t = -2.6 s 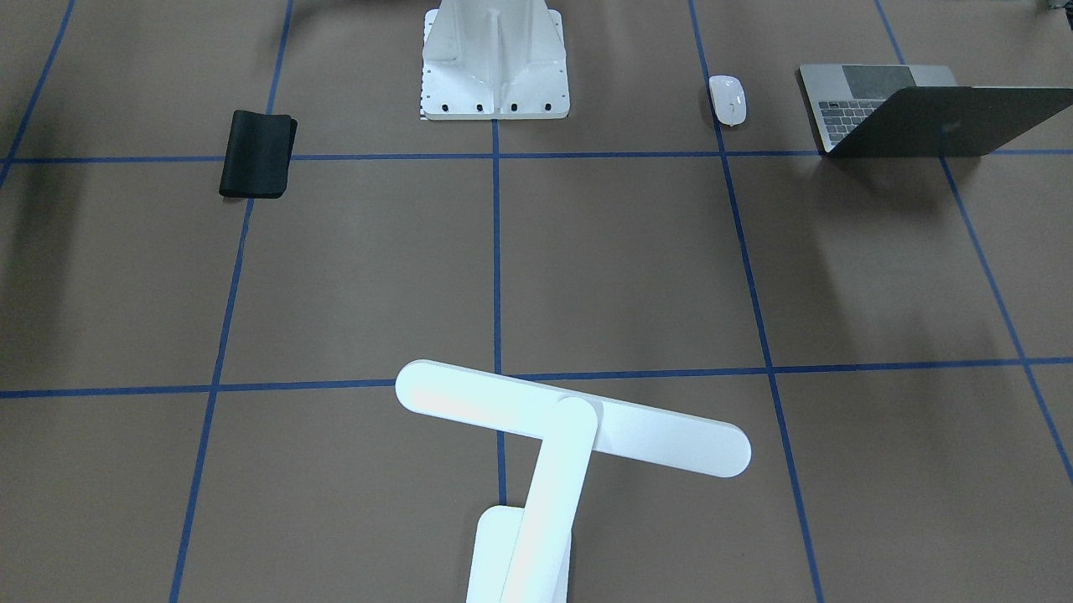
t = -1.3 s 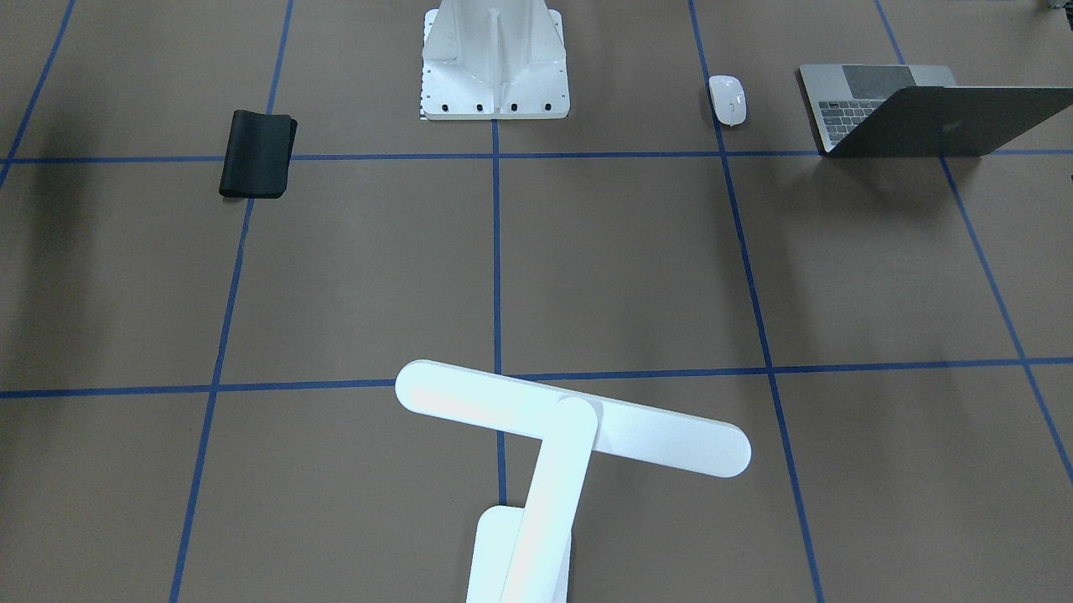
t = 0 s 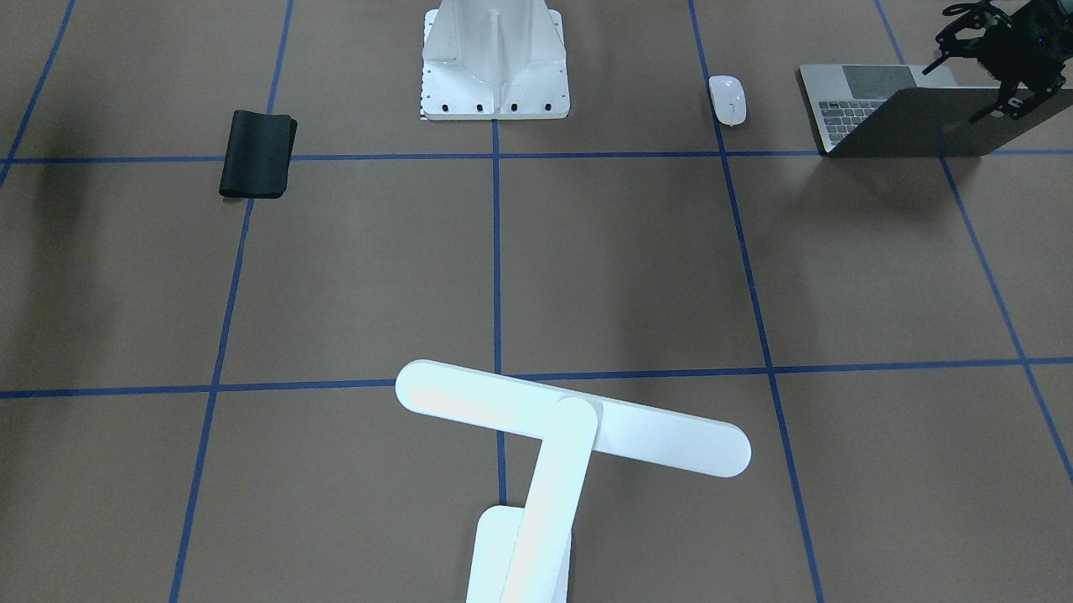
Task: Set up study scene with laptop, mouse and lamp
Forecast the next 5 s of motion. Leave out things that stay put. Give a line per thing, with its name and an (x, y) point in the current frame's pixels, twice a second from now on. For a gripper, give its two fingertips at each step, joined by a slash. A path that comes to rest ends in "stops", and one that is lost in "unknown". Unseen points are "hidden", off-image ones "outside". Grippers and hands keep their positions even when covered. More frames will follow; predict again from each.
grey laptop: (919, 114) (919, 114) (919, 114) (919, 114) (919, 114) (919, 114) (919, 114) (919, 115) (919, 116) (924, 120) (927, 137)
robot's left gripper: (971, 116)/(929, 72) (950, 118)/(915, 70) (933, 120)/(905, 70) (937, 125)/(913, 74) (947, 127)/(927, 81) (948, 124)/(935, 86) (956, 116)/(946, 86) (954, 106)/(951, 96) (963, 101)/(962, 98) (973, 101)/(972, 98) (1002, 104)/(1001, 101)

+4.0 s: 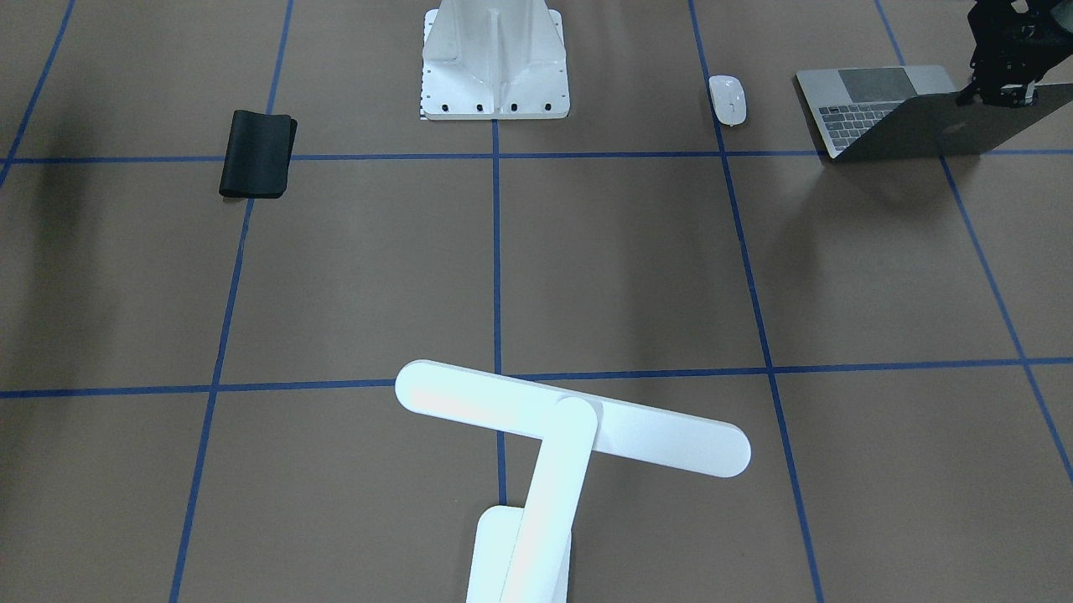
grey laptop: (919, 116) (925, 121) (927, 141) (922, 186) (897, 215) (815, 254) (736, 293) (706, 316) (685, 334) (664, 351) (661, 353)
robot's left gripper: (964, 101)/(963, 98) (975, 100)/(974, 97) (1003, 106)/(1002, 103) (999, 144)/(997, 141) (913, 202)/(911, 198) (794, 223)/(792, 219) (732, 255)/(731, 252) (677, 289)/(676, 285) (656, 323)/(656, 320) (648, 336)/(648, 331) (649, 340)/(646, 315)

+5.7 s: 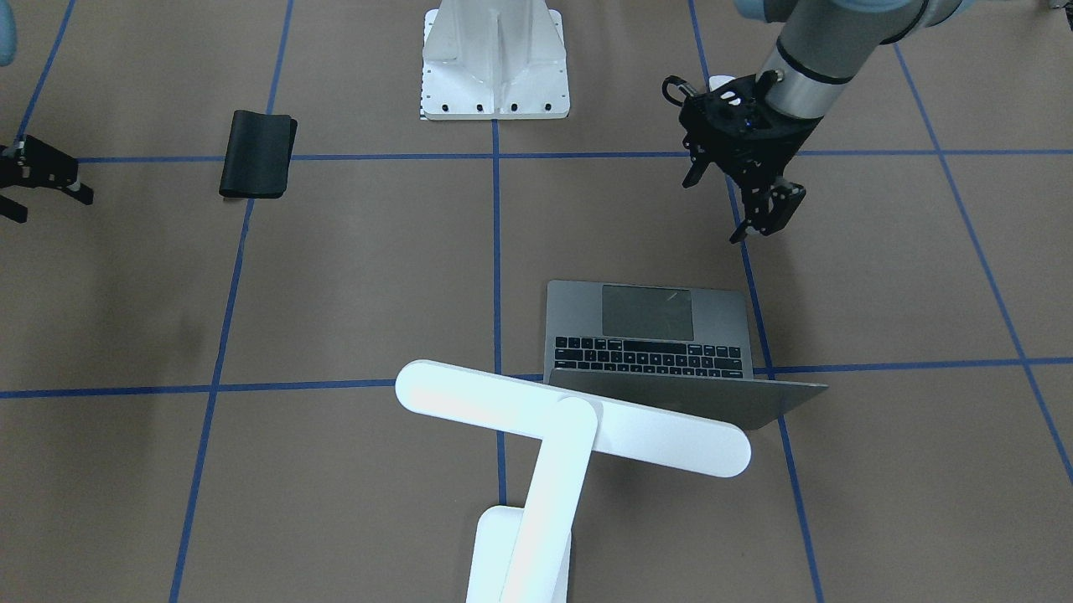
black mouse pad: (258, 154) (258, 154) (258, 154) (258, 154) (258, 154) (258, 154) (258, 154) (258, 154) (258, 156) (259, 165) (260, 177)
robot's left gripper: (735, 234)/(692, 184) (737, 175)/(679, 153) (744, 123)/(687, 108) (767, 114)/(710, 103) (771, 114)/(714, 103) (776, 114)/(719, 103) (780, 109)/(722, 98) (784, 108)/(727, 96) (785, 107)/(727, 94) stops
robot's right gripper: (107, 194)/(48, 211) (186, 160)/(136, 177) (238, 142)/(191, 157) (251, 135)/(204, 149) (258, 130)/(215, 143) (260, 127)/(221, 139) (257, 126)/(227, 136) (252, 130)/(229, 137) (244, 134)/(237, 136) (241, 139)/(239, 139) (244, 146)/(243, 147)

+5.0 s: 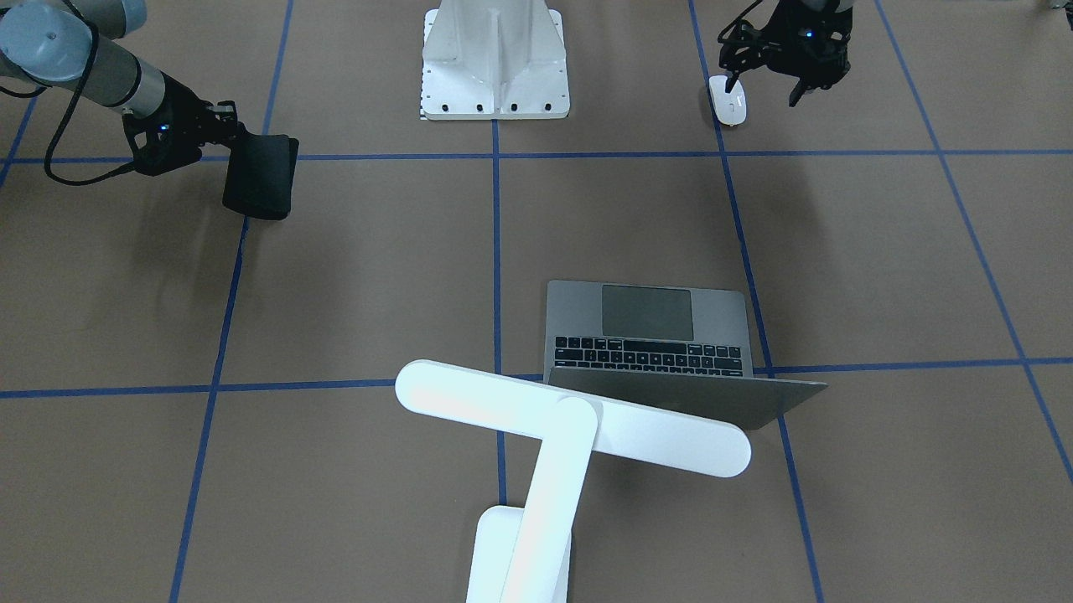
black mouse pad: (260, 176) (254, 208) (247, 241) (271, 265) (310, 280) (334, 283) (356, 277) (378, 254) stops
robot's left gripper: (790, 102)/(732, 89) (796, 99)/(738, 90) (797, 94)/(740, 93) (808, 87)/(752, 90) (807, 81)/(752, 83) (803, 80)/(748, 81) (800, 82)/(746, 83) (800, 82)/(746, 83) (796, 94)/(743, 95) (791, 105)/(740, 106) (777, 102)/(727, 101)
robot's right gripper: (244, 146)/(243, 146) (238, 164)/(237, 165) (243, 199)/(242, 199) (282, 210)/(280, 211) (313, 226)/(311, 226) (333, 235)/(331, 236) (351, 216)/(349, 217) (362, 207)/(346, 212) (369, 211)/(306, 233) (349, 252)/(278, 284) (353, 253)/(282, 287)

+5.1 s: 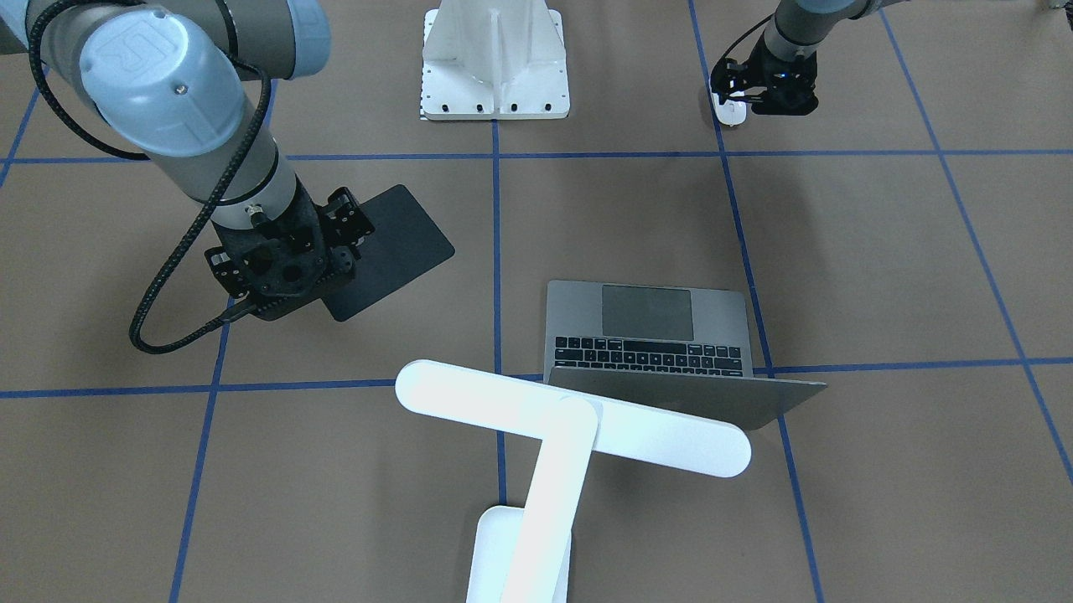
robot's left gripper: (775, 100)/(725, 99) (763, 105)/(714, 102) (763, 104)/(715, 101) (759, 96)/(712, 93) (757, 94)/(710, 91) (749, 98)/(704, 95) (749, 94)/(705, 90) (750, 95)/(706, 91) (749, 95)/(707, 92) (741, 96)/(710, 93) (738, 95)/(707, 92)

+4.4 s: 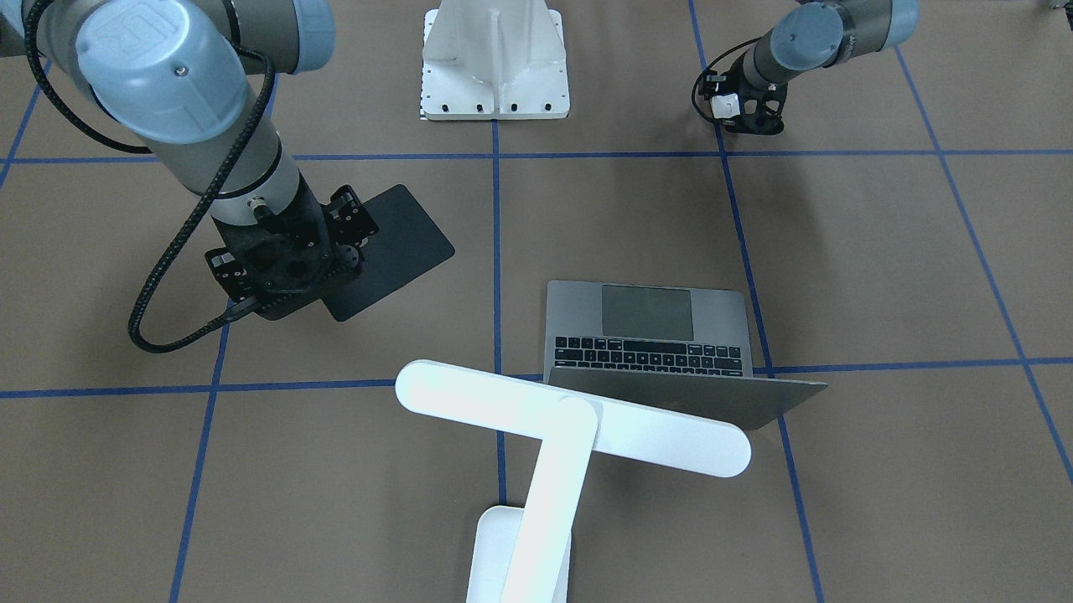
white mouse: (728, 99) (723, 104) (718, 110) (699, 133) (642, 187) (559, 208) (477, 229) (429, 239) (396, 248) (398, 255) (401, 263)
robot's left gripper: (742, 96)/(710, 93) (738, 95)/(708, 92) (734, 96)/(703, 93) (711, 129)/(679, 124) (660, 195)/(627, 189) (592, 223)/(555, 216) (507, 227)/(466, 221) (433, 228)/(392, 223) (423, 233)/(383, 228) (429, 231)/(378, 223) (484, 227)/(423, 214)
robot's right gripper: (356, 256)/(285, 293) (355, 256)/(284, 293) (342, 255)/(270, 291) (264, 263)/(184, 295) (167, 289)/(76, 315) (83, 304)/outside (20, 334)/outside outside outside outside outside

